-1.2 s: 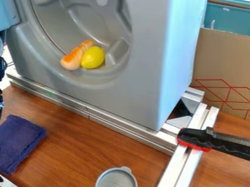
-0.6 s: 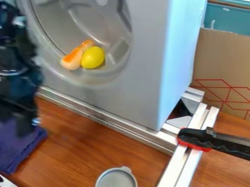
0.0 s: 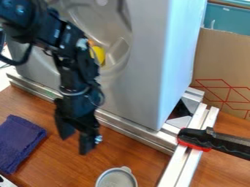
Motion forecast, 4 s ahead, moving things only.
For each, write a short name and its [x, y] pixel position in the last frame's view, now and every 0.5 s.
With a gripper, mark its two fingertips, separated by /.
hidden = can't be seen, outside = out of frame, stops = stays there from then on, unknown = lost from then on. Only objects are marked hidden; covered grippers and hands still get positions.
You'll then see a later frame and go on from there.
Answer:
small can with grey lid: [116, 185] [116, 185] [116, 185] [116, 186] [112, 186] [103, 185] [80, 177] [56, 170] [42, 165]
black robot gripper: [64, 139]/[83, 154] [95, 150]/[114, 165] [103, 166]/[125, 177] [108, 181]/[131, 186] [102, 184]/[125, 186] [92, 182]/[114, 186] [66, 171]/[87, 182] [40, 160]/[60, 178] [24, 154]/[44, 175]

